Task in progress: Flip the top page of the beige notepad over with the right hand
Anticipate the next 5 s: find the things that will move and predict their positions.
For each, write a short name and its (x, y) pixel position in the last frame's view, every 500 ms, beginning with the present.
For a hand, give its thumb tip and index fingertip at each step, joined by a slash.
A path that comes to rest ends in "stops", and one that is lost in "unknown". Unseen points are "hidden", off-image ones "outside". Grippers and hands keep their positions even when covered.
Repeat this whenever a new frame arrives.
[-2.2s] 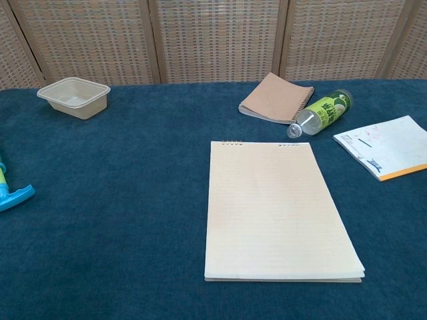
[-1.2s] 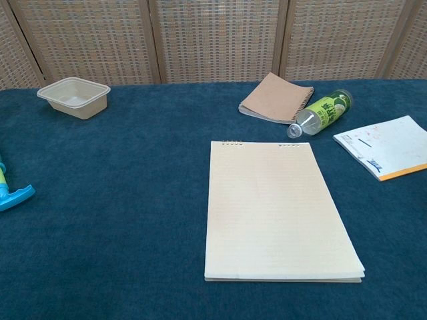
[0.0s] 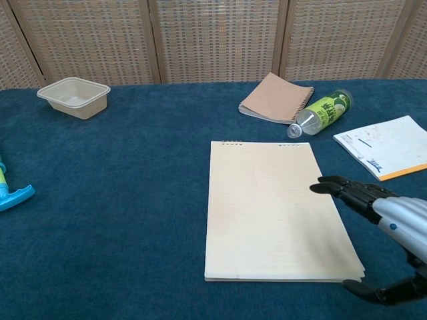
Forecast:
beige spiral notepad: (276, 213) (276, 213) (276, 213) (276, 213) (276, 213) (276, 213) (275, 210) (272, 202) (270, 196) (268, 193) (264, 189)
plastic bottle with green label: (323, 113) (323, 113) (323, 113) (323, 113) (323, 113) (323, 113) (323, 113) (324, 112) (326, 113) (330, 114) (332, 115)
right robot hand: (342, 283)/(310, 188) (326, 288)/(295, 197) (313, 286)/(284, 199) (304, 282)/(278, 199) (300, 281)/(275, 200) (297, 280)/(274, 201) (297, 275)/(275, 202) (295, 256)/(272, 193) (290, 237)/(265, 177) (277, 226)/(252, 165) (267, 201)/(250, 171)

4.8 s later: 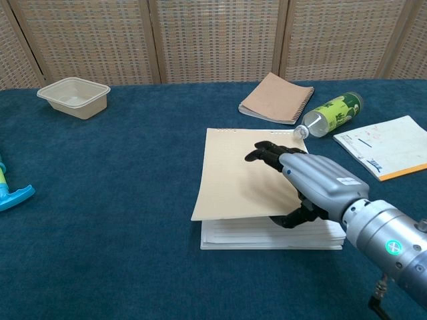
beige spiral notepad: (266, 191) (264, 189) (275, 200) (300, 227) (321, 249) (335, 257) (334, 247) (320, 217) (315, 204) (309, 197) (303, 197)
right robot hand: (268, 214)/(245, 159) (269, 186)/(258, 181) (290, 183)/(277, 176) (329, 211)/(312, 206) (363, 245)/(343, 243) (402, 265)/(380, 268) (364, 209)/(339, 189) (307, 125)/(292, 112) (282, 93)/(268, 85) (259, 77)/(247, 69) (239, 75)/(227, 69)

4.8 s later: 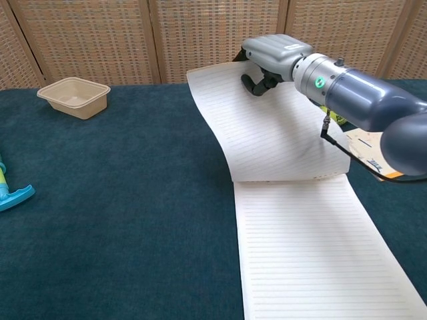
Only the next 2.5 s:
beige spiral notepad: (304, 197) (301, 197) (296, 199) (292, 194) (295, 206) (299, 216)
right robot hand: (244, 75)/(232, 69) (232, 75)/(221, 69) (218, 97)/(204, 65) (216, 88)/(197, 35) (218, 78)/(197, 14) (264, 93)/(242, 23)

